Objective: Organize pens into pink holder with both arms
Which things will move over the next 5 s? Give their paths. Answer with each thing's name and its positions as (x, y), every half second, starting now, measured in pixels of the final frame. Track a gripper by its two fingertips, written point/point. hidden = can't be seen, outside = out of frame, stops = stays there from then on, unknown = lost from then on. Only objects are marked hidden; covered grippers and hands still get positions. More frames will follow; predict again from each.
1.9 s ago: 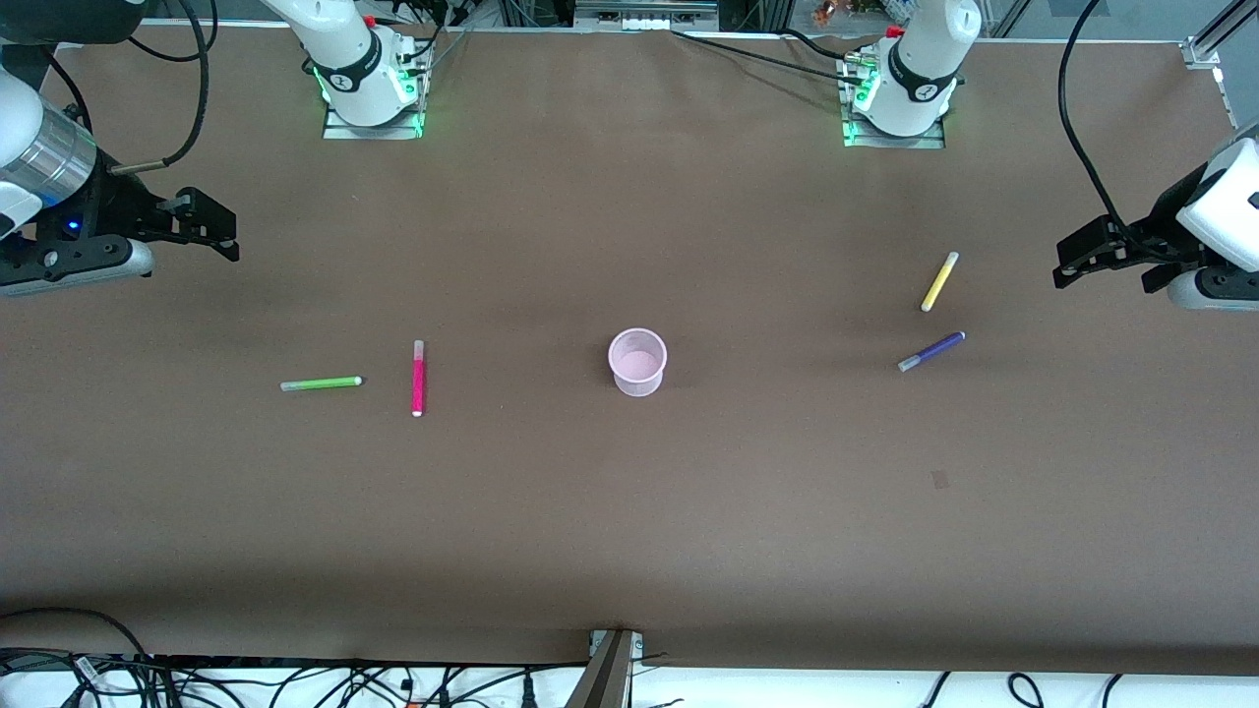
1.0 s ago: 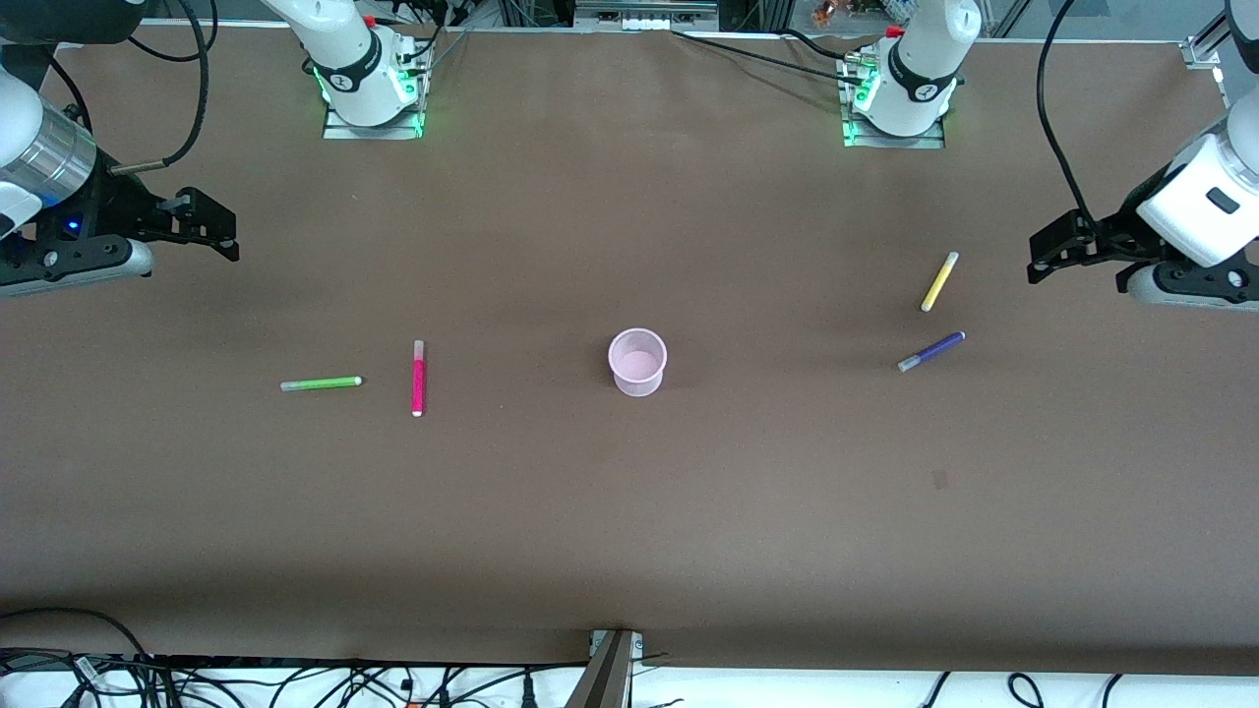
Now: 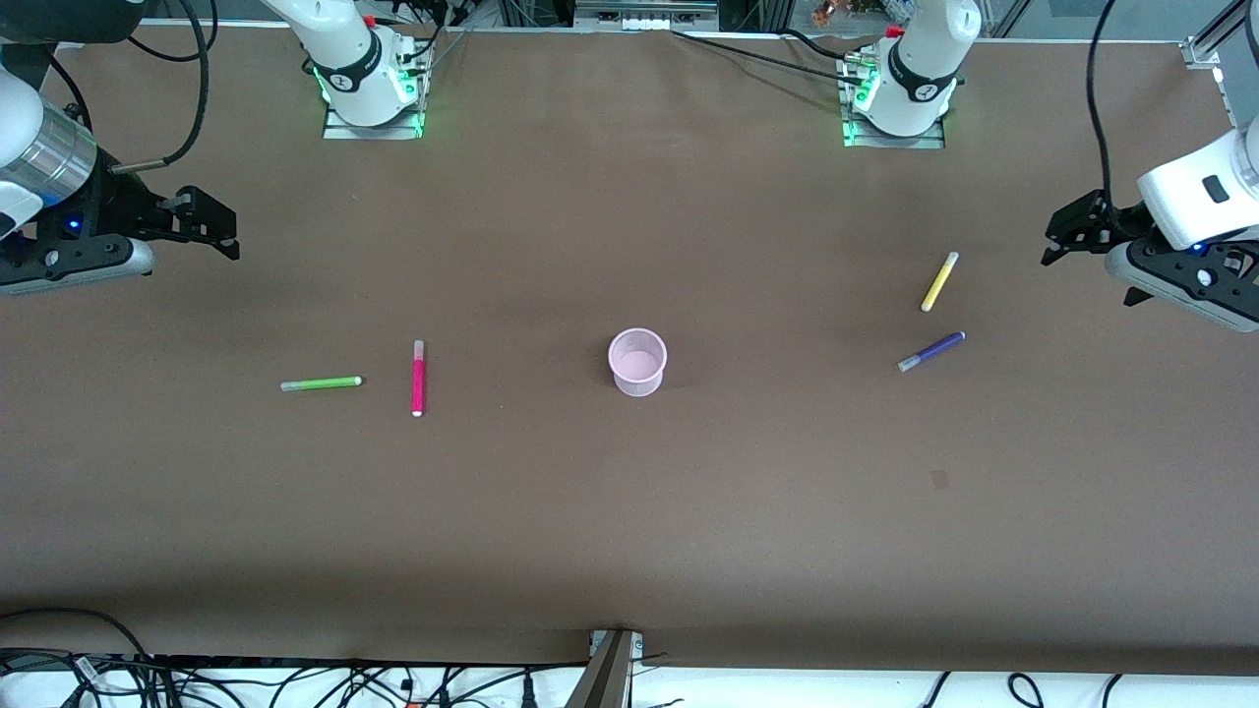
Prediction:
robot's left gripper: (1049, 259)/(1126, 296) (1059, 258)/(1111, 309) (1028, 278)/(1067, 327) (986, 291)/(1021, 336) (956, 308)/(988, 350) (948, 321)/(977, 358) (947, 326)/(971, 358) (948, 330)/(967, 355) (949, 333)/(966, 355) (954, 336)/(967, 354) (957, 342)/(963, 350)
robot's right gripper: (153, 268)/(233, 254) (153, 267)/(233, 253) (153, 267)/(233, 253) (160, 265)/(238, 251) (229, 285)/(295, 253) (269, 307)/(316, 254) (317, 350)/(337, 287) (353, 396)/(340, 336) (387, 451)/(364, 399) (391, 453)/(362, 409) (391, 453)/(358, 410)

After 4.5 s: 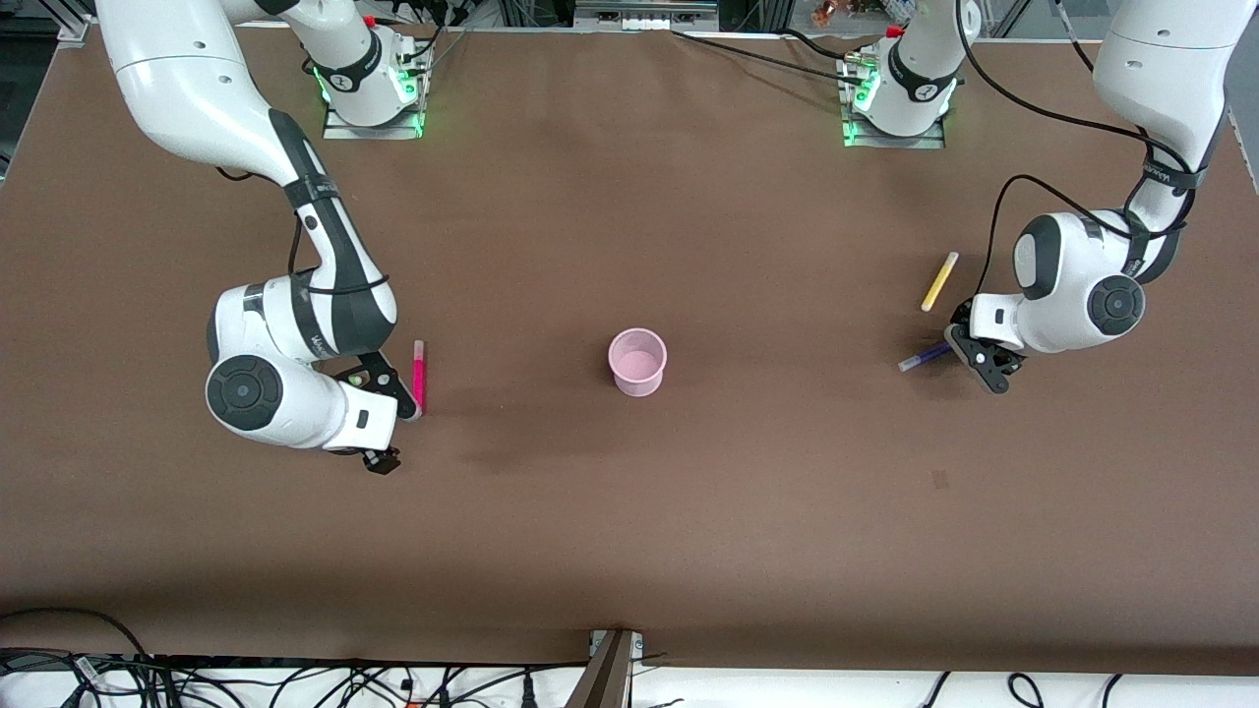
purple pen: (932, 352) (929, 345) (926, 339) (897, 326) (822, 303) (740, 311) (687, 325) (669, 338) (654, 337) stops
robot's left gripper: (954, 336)/(967, 354) (957, 342)/(963, 350) (977, 325)/(984, 334) (924, 283)/(933, 292) (843, 255)/(854, 261) (748, 253)/(759, 258) (699, 273)/(709, 278) (681, 298)/(691, 302) (666, 298)/(675, 302) (666, 300)/(675, 304) (658, 307)/(667, 310)
robot's right gripper: (391, 453)/(361, 409) (391, 453)/(358, 410) (397, 452)/(363, 409) (400, 452)/(369, 407) (395, 421)/(391, 366) (378, 388)/(408, 342) (372, 379)/(419, 354) (394, 380)/(434, 368) (402, 387)/(431, 379) (413, 387)/(424, 385) (413, 390)/(421, 388)

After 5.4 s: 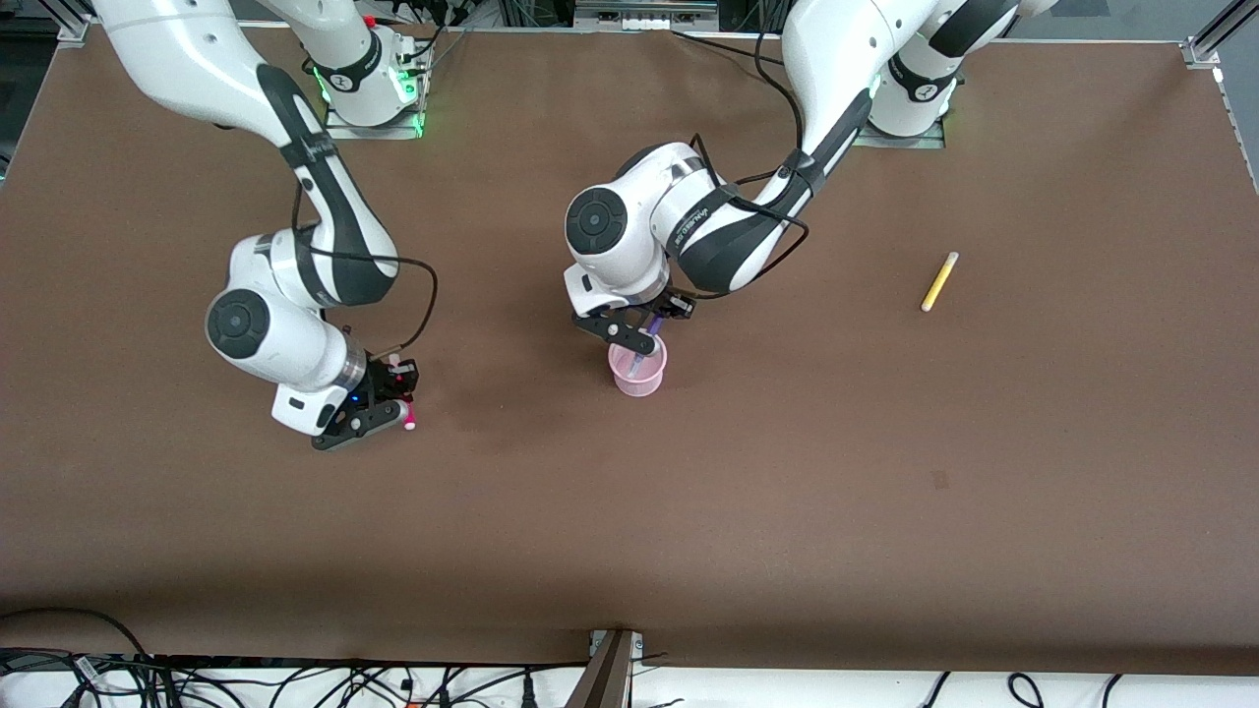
pink pen: (403, 393) (375, 384) (353, 342) (329, 332) (350, 341) (455, 364) (569, 359) (629, 355) (637, 364) stops
robot's left gripper: (658, 306)/(667, 310) (658, 306)/(667, 310) (647, 299)/(681, 313) (647, 300)/(700, 319) (753, 319)/(827, 327) (892, 337)/(977, 341) (965, 356)/(1048, 366) (969, 352)/(1046, 365) stops
robot's right gripper: (398, 401)/(407, 397) (370, 394)/(379, 388) (344, 349)/(354, 343) (288, 312)/(299, 306) (349, 352)/(359, 346) (452, 377)/(462, 370) (583, 373)/(591, 366) (636, 368)/(644, 361) (646, 376)/(654, 369) (630, 386)/(660, 361) (580, 387)/(629, 351)

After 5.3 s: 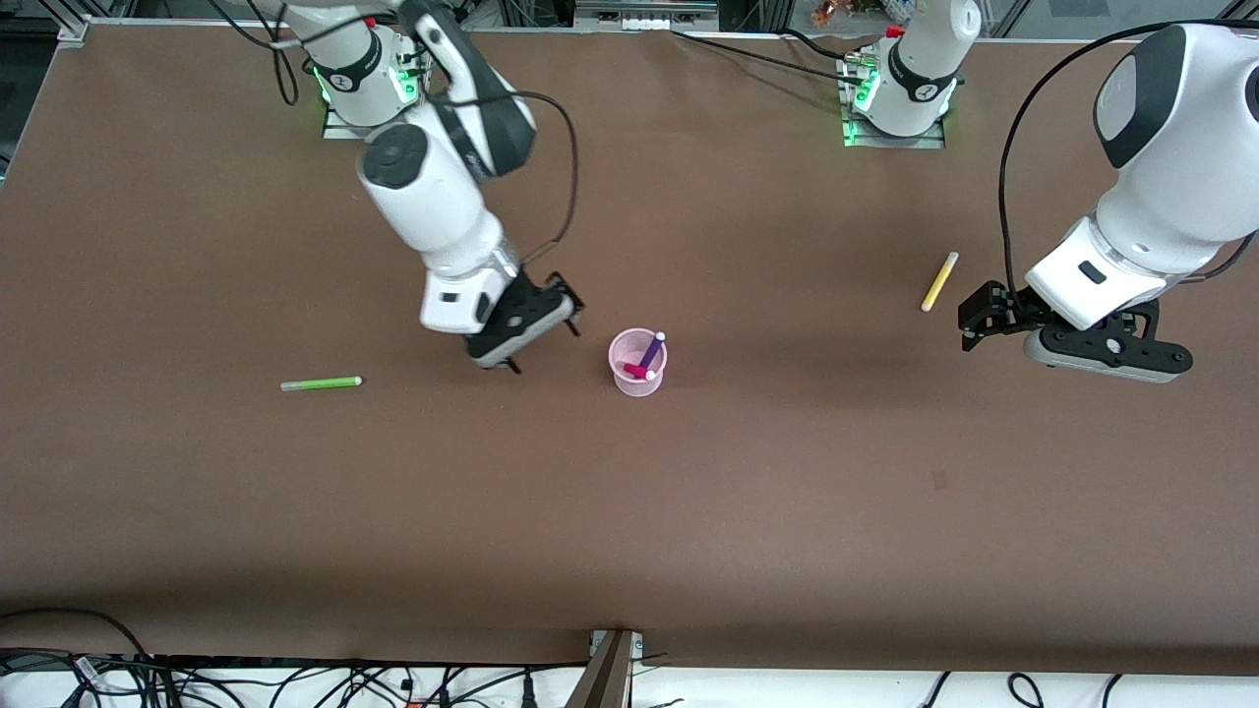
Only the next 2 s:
robot's left gripper: (967, 344)/(1044, 358) (1002, 359)/(1082, 363) (1028, 342)/(1110, 340) (1041, 332)/(1125, 329) (1041, 330)/(1125, 327)
robot's right gripper: (514, 367)/(568, 333) (322, 308)/(387, 282) (175, 288)/(242, 262) (135, 245)/(209, 230) (118, 257)/(198, 243)

